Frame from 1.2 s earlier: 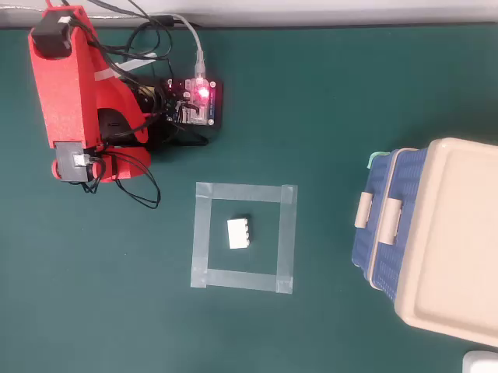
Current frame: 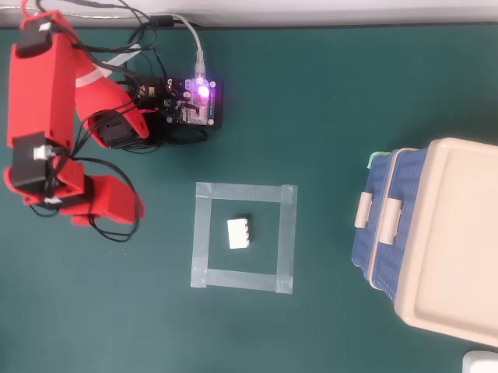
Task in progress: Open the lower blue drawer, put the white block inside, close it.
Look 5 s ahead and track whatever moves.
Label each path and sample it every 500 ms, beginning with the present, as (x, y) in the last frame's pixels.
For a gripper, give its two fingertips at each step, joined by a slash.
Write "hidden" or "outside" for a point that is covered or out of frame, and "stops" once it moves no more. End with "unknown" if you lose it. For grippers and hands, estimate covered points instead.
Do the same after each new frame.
blue drawer with beige handle: (407, 218) (407, 218) (407, 218) (407, 218) (408, 218) (411, 218) (387, 215) (350, 209) stops
gripper: (116, 223)/(142, 220) (288, 200)/(306, 196) (341, 199)/(347, 191) (361, 209)/(364, 205) (368, 207)/(369, 206) (376, 212)/(379, 209) (370, 216)/(372, 215) (304, 207)/(306, 207) (240, 208)/(251, 209) (214, 224)/(234, 217) (232, 246)/(251, 239)

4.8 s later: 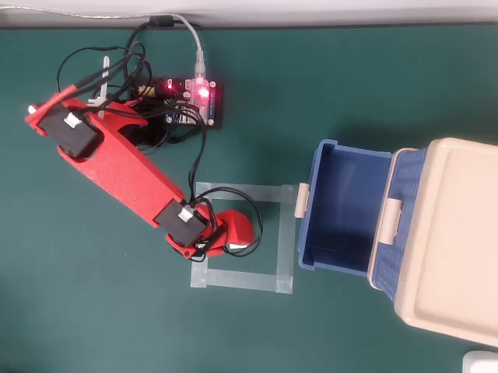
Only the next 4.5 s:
white block: (238, 233) (238, 233) (212, 256) (321, 212) (351, 204) (362, 207) (371, 208) hidden hidden hidden
blue drawer with beige handle: (348, 208) (348, 208) (348, 208) (348, 208) (356, 210) (367, 211) (382, 214) (411, 218) stops
gripper: (228, 243)/(248, 236) (235, 239)/(248, 234) (219, 252)/(231, 250) (334, 209)/(347, 211) (320, 201)/(344, 203) (253, 191)/(275, 187) (309, 207)/(331, 205) (332, 215)/(354, 213) (186, 260)/(210, 262) (131, 181)/(152, 180)

